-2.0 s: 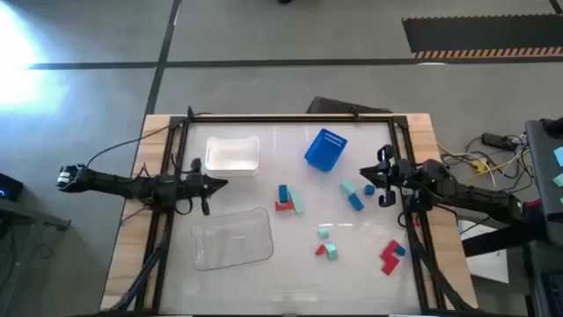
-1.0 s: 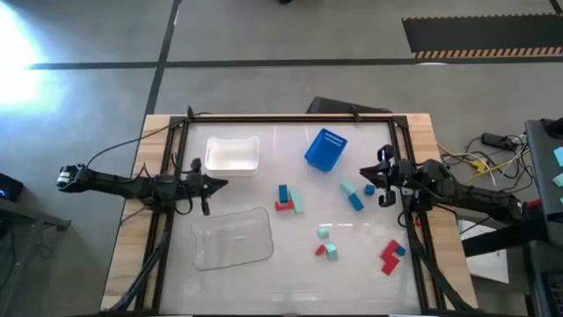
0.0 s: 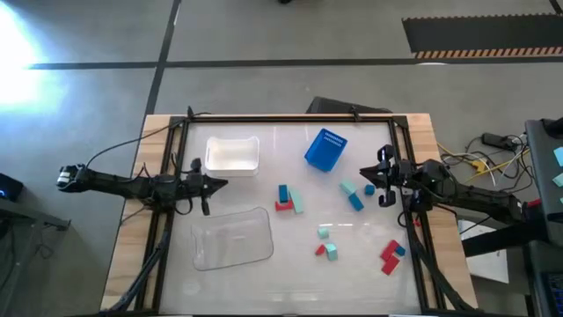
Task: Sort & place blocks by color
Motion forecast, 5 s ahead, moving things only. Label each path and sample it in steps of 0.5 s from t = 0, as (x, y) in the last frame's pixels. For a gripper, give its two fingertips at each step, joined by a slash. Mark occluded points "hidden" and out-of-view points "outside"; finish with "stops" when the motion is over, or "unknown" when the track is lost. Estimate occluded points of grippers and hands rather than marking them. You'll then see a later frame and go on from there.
robot's left gripper: (228, 183)/(228, 183) (227, 181)/(227, 181) (218, 165)/(218, 165) (210, 150)/(210, 150) (236, 148)/(236, 148) (274, 160)/(274, 160) (285, 196)/(285, 196) (282, 190)/(281, 193) (282, 178)/(289, 187) (277, 184)/(287, 189) (277, 187)/(286, 192)
robot's right gripper: (354, 174)/(354, 173) (354, 174)/(354, 173) (355, 168)/(355, 167) (357, 166)/(357, 164) (366, 155)/(366, 154) stops

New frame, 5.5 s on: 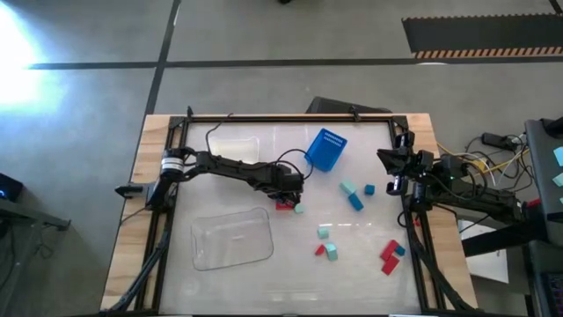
blue rectangular block: hidden hidden hidden (261, 236) (242, 240) hidden hidden hidden hidden hidden (225, 241)
robot's left gripper: (275, 190)/(281, 193) (279, 180)/(284, 185) (278, 193)/(280, 201) (258, 234)/(260, 242) (237, 240)/(241, 247) (225, 239)/(228, 246) (221, 237)/(225, 244) (222, 237)/(225, 244) (222, 237)/(225, 244) (222, 238)/(226, 249) (244, 232)/(246, 244)

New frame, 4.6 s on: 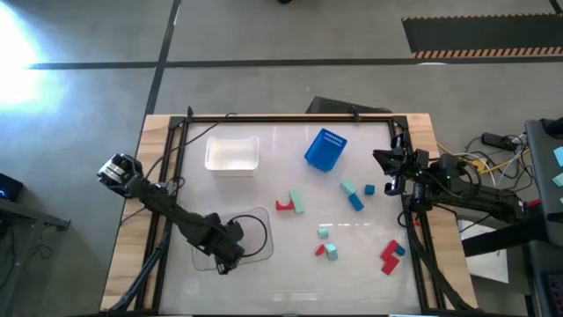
robot's left gripper: (223, 242)/(227, 253) (250, 222)/(251, 235) (269, 183)/(268, 196) (265, 144)/(269, 157) (252, 142)/(257, 155) stops
robot's right gripper: (363, 155)/(363, 154) (363, 155)/(363, 154) (351, 155)/(352, 154) (334, 170)/(334, 169) (334, 181)/(334, 180) (354, 187)/(355, 186) (344, 187)/(351, 180) (343, 192)/(350, 183) (344, 188)/(349, 184) (347, 173)/(352, 168) (339, 147)/(341, 141)

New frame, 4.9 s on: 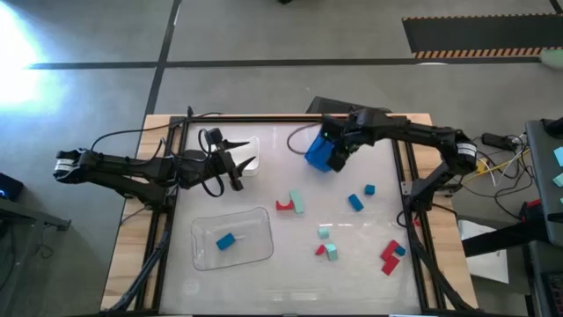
robot's right gripper: (340, 151)/(343, 145) (330, 139)/(325, 134) (325, 146)/(321, 141) (326, 149)/(321, 145) (328, 149)/(322, 144) (327, 148)/(322, 142) (315, 158)/(318, 151) (313, 187)/(317, 181) (319, 192)/(325, 185) (337, 199)/(345, 192) (356, 209)/(364, 203)

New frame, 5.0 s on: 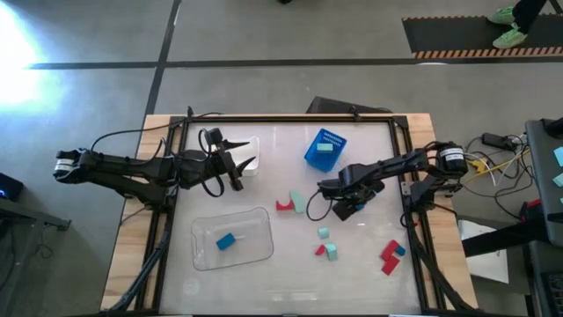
blue cylinder block: (355, 203) (355, 203) (329, 192) (304, 182) (301, 183) (301, 183) (301, 184) (285, 185) (263, 204) (240, 228) (239, 237)
robot's left gripper: (249, 143)/(254, 155) (249, 143)/(254, 155) (254, 151)/(258, 164) (273, 172)/(276, 186) (293, 179)/(295, 193) (303, 176)/(306, 189) (304, 179)/(305, 186) (294, 176)/(296, 184) (248, 205)/(250, 211) (240, 226)/(241, 232) (249, 233)/(250, 240)
robot's right gripper: (356, 209)/(364, 203) (355, 209)/(359, 206) (329, 203)/(332, 198) (299, 187)/(299, 179) (295, 188)/(295, 181) (295, 188)/(295, 181) (295, 189)/(295, 181) (302, 187)/(304, 167) (314, 170)/(318, 153) stops

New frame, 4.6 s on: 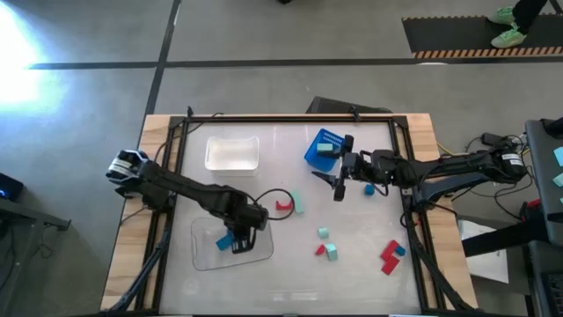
blue cylinder block: (236, 232) (240, 239) (243, 245) (246, 251) (246, 253) (246, 252) (246, 243) (246, 247) (246, 251) (246, 244) (246, 250)
red arch block: (284, 205) (284, 205) (284, 205) (284, 205) (284, 205) (284, 205) (284, 205) (284, 205) (285, 202) (284, 185) (286, 174)
robot's left gripper: (244, 228)/(244, 234) (250, 233)/(251, 241) (247, 230)/(248, 239) (270, 200)/(269, 211) (264, 179)/(265, 191) (252, 171)/(254, 183) (252, 171)/(254, 183) (252, 171)/(254, 183) (252, 170)/(254, 181) (253, 169)/(255, 181) (265, 172)/(267, 184)
robot's right gripper: (312, 171)/(315, 155) (312, 172)/(315, 156) (312, 173)/(315, 158) (307, 183)/(309, 169) (294, 199)/(294, 185) (285, 211)/(284, 198) (285, 212)/(284, 200) (283, 211)/(282, 202) (283, 207)/(282, 202) (283, 189)/(283, 183) (284, 177)/(285, 170)

